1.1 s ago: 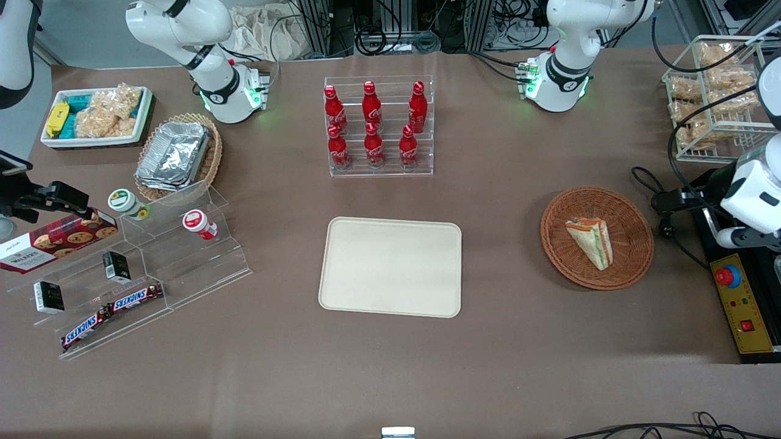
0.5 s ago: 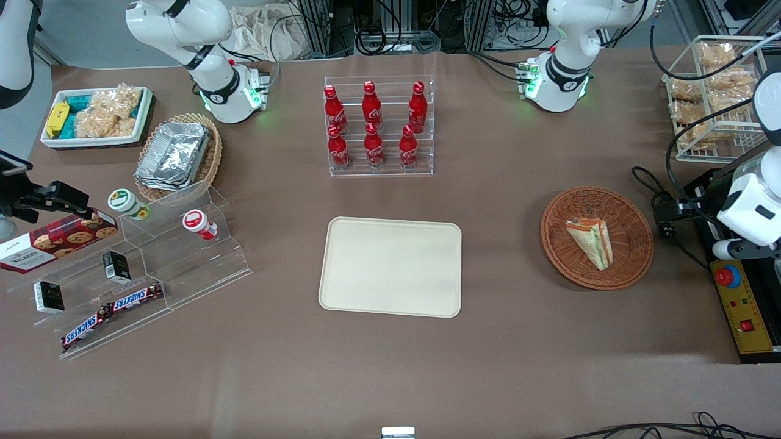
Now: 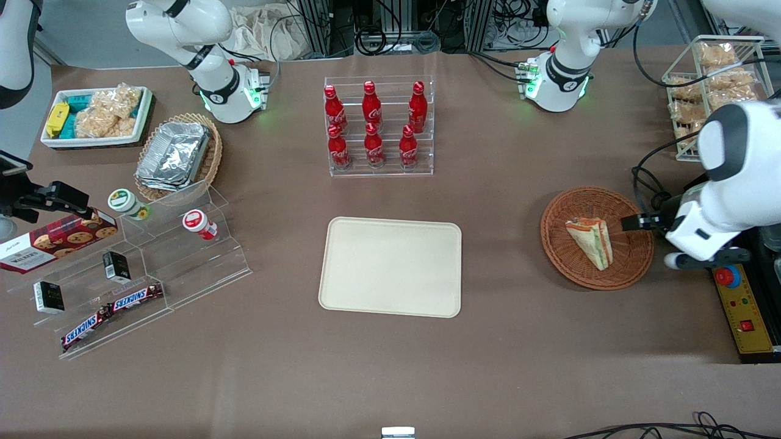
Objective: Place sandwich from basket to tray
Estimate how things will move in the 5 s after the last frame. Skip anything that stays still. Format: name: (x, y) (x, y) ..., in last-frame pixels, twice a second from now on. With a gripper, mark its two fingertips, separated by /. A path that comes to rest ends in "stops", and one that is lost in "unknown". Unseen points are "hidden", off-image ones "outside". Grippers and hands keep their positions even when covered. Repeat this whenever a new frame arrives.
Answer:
wrapped triangular sandwich: (592, 240) (592, 240) (592, 240) (592, 240) (608, 235) (562, 239) (512, 246) (478, 256) (447, 265) stops
gripper: (624, 231)/(664, 225) (599, 238)/(632, 228) (590, 246)/(619, 233) (591, 244)/(604, 238) (605, 235)/(612, 232) (598, 229)/(605, 228) (500, 249)/(506, 249) (450, 265)/(456, 265) (439, 267)/(460, 266) (449, 268)/(485, 264) (512, 248)/(553, 244)

